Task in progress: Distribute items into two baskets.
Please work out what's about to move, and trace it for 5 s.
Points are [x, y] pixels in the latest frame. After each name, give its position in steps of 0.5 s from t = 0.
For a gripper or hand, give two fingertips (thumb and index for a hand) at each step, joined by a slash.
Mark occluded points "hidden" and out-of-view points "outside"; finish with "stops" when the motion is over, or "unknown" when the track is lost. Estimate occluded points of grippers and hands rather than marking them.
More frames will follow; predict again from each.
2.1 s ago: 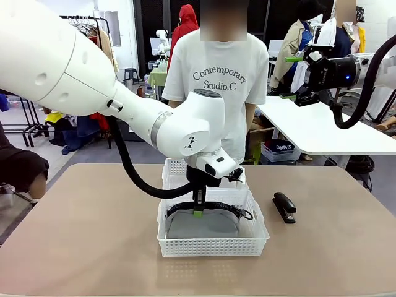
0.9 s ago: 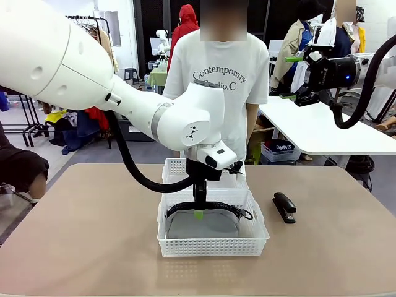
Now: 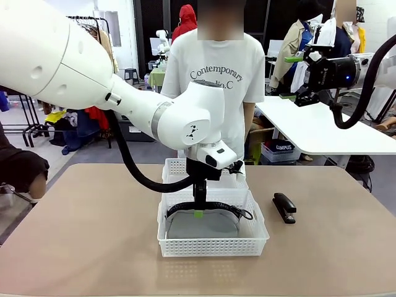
robot's left gripper: [199, 216]/[199, 195] [197, 210]/[195, 191] [190, 180]/[181, 167] [178, 162]/[164, 151] [178, 163]/[165, 152] [179, 141]/[160, 139] [160, 90]/[137, 108] [130, 60]/[115, 89] [119, 63]/[115, 95] [110, 55]/[111, 89] [109, 52]/[111, 86]

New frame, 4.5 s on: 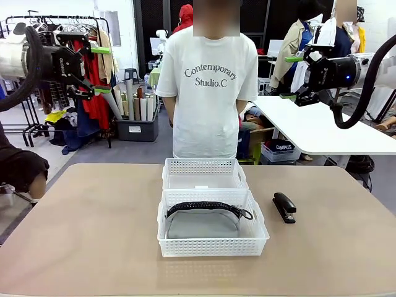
hand on the left: outside outside [174, 160]/[171, 165] [176, 161]/[173, 166] [179, 163]/[176, 168] [182, 164]/[179, 170] [180, 164]/[178, 169] [178, 163]/[176, 169] [178, 162]/[175, 168] [177, 151]/[175, 157] [175, 123]/[174, 128]
hand on the right: outside outside [272, 110]/[278, 115] [272, 120]/[280, 128] [272, 137]/[282, 149] [271, 154]/[284, 171] [269, 155]/[283, 173] [267, 154]/[281, 171] [265, 154]/[278, 172] [264, 154]/[275, 171] [262, 153]/[274, 170]
robot's right gripper: [282, 94]/[286, 60] [282, 94]/[286, 60] [282, 94]/[286, 60] [282, 94]/[286, 60] [282, 94]/[286, 60] [282, 94]/[286, 60] [282, 94]/[286, 60] [284, 100]/[282, 67] [292, 114]/[280, 87] [295, 133]/[273, 118] [312, 148]/[284, 144]

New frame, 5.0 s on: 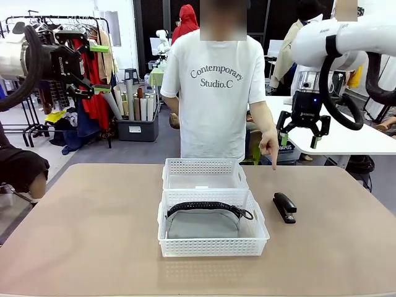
hand on the right: [262, 153]/[274, 170] [262, 155]/[274, 172] [262, 156]/[273, 173] [262, 155]/[272, 172] [261, 155]/[272, 172] [260, 156]/[271, 173] [259, 156]/[270, 173] [258, 156]/[269, 173] [257, 156]/[268, 173] [257, 155]/[269, 171] [256, 146]/[252, 155]
robot's right gripper: [312, 148]/[284, 144] [317, 164]/[289, 163] [317, 165]/[289, 164] [317, 169]/[290, 169] [314, 184]/[288, 184] [307, 192]/[282, 193] [307, 194]/[281, 194] [305, 197]/[280, 197] [301, 205]/[275, 204] [300, 207]/[278, 207] [294, 209]/[285, 209]

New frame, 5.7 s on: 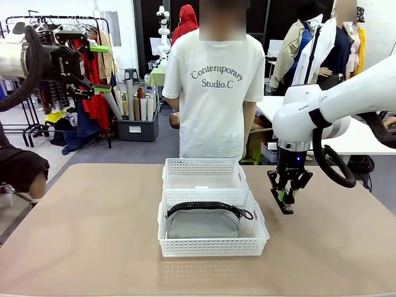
black stapler: [282, 198] [285, 172] [282, 142] [281, 121] [283, 118] [284, 116] [284, 116] [284, 116] [284, 116] [274, 116] [246, 118]
hand on the left: [175, 123]/[174, 128] [175, 123]/[174, 128] [174, 123]/[174, 128] outside outside [174, 161]/[172, 166] [176, 161]/[174, 166] [179, 161]/[177, 166] [181, 160]/[180, 166] [179, 160]/[178, 166] [175, 161]/[173, 167]
hand on the right: outside outside outside outside outside outside [244, 120]/[247, 128] [234, 127]/[236, 139] [224, 134]/[224, 151] [218, 136]/[218, 154] [216, 135]/[216, 153]
robot's right gripper: [291, 200]/[282, 200] [294, 173]/[284, 173] [292, 143]/[282, 143] [292, 120]/[282, 120] [296, 114]/[286, 113] [295, 115]/[285, 113] [295, 115]/[285, 113] [295, 115]/[285, 113] [295, 115]/[285, 113] [290, 114]/[280, 114] [255, 115]/[248, 117]

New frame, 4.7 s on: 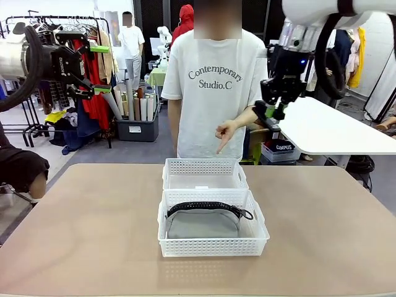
black stapler: [267, 117] [232, 119] [205, 129] [205, 145] [210, 163] [205, 169] [201, 175] [196, 179] [200, 183] stops
hand on the left: [178, 160]/[176, 166] [174, 161]/[172, 167] [170, 163]/[168, 169] stops
hand on the right: [217, 135]/[217, 153] [215, 135]/[215, 153] [216, 136]/[214, 153] [217, 136]/[214, 152] outside outside outside [218, 144]/[216, 155] outside outside [243, 155]/[246, 160]
robot's right gripper: [277, 115]/[268, 115] [243, 116]/[238, 120] [215, 125]/[212, 131] [214, 142]/[213, 148] [218, 158]/[217, 164] [217, 157]/[216, 163] [209, 170]/[209, 175] [203, 175]/[203, 180] [206, 179]/[207, 184] [209, 178]/[210, 185] [209, 169]/[210, 184]

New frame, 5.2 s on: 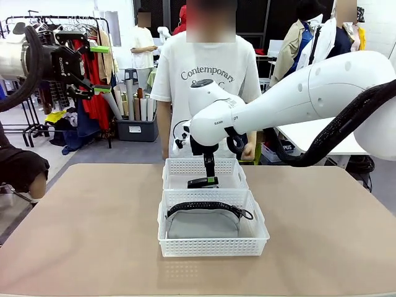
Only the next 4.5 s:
hand on the left: [168, 161]/[166, 166] [170, 161]/[168, 166] [173, 161]/[171, 166] [176, 148]/[175, 153] [176, 124]/[177, 129] stops
robot's right gripper: [210, 165]/[210, 180] [213, 159]/[211, 173] [212, 161]/[210, 175] [214, 160]/[211, 173] [231, 151]/[226, 155] [256, 128]/[244, 123] [262, 126]/[250, 119] [262, 124]/[249, 116] [288, 98]/[274, 76] [302, 73]/[298, 42]

